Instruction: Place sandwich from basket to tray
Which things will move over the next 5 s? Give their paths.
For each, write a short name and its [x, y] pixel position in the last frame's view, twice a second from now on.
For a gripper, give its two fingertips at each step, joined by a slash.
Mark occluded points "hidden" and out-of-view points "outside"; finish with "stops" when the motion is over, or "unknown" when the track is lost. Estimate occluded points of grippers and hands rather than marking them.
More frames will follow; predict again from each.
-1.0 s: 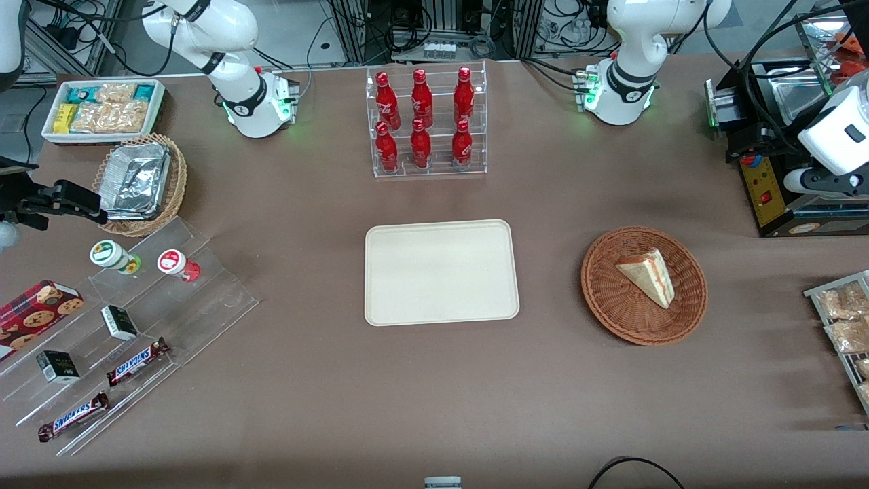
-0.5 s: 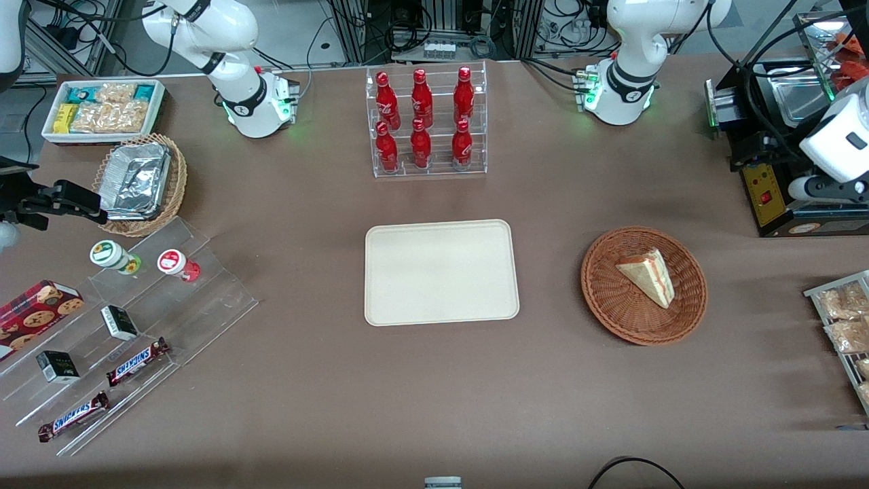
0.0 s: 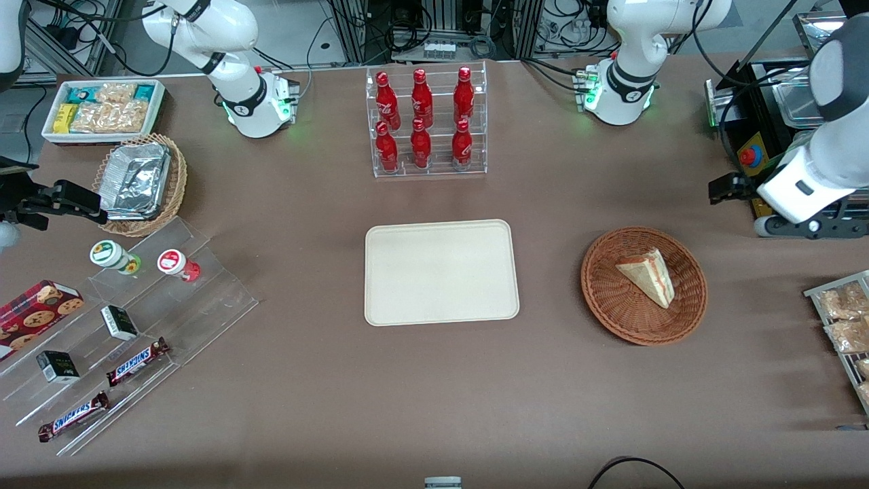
triangular sandwich: [649, 276] [649, 276] [649, 276] [649, 276] [649, 276] [649, 276] [649, 276] [651, 272] [644, 267] [606, 263] [551, 261]
gripper: [714, 200]/[766, 201] [692, 220]/[739, 220] [677, 246]/[720, 239] [660, 263]/[693, 242] [649, 274]/[675, 249] [639, 279]/[663, 254] [636, 275]/[654, 257] [643, 265]/[650, 258] [640, 255]/[645, 251] [600, 247]/[606, 244] [545, 241]/[551, 239]

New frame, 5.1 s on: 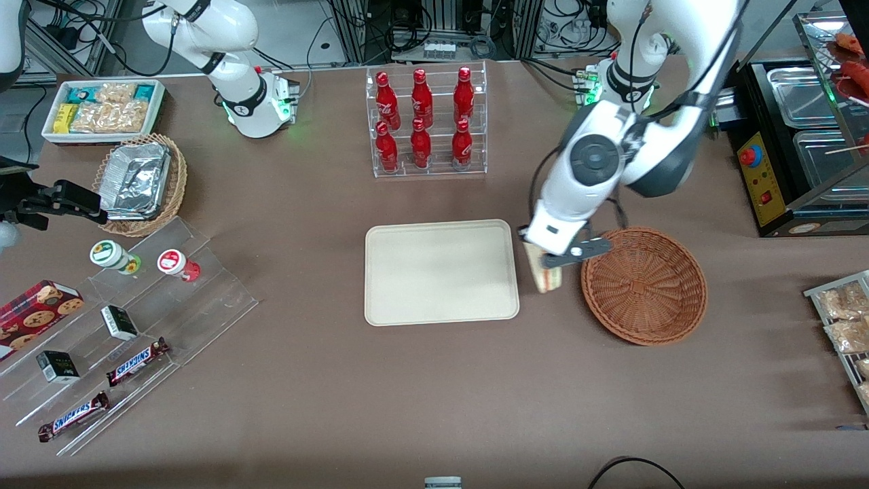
triangular sandwich: [545, 261] [473, 262] [449, 264] [444, 269] stops
gripper: [536, 241]/[542, 239] [472, 239]/[479, 238] [445, 245]/[452, 245] [441, 252]/[447, 252] [441, 256]/[448, 256] [429, 259]/[461, 257] [424, 256]/[463, 253] [451, 245]/[494, 246] [521, 258]/[568, 256] [586, 246]/[635, 246] [641, 202]/[692, 201]

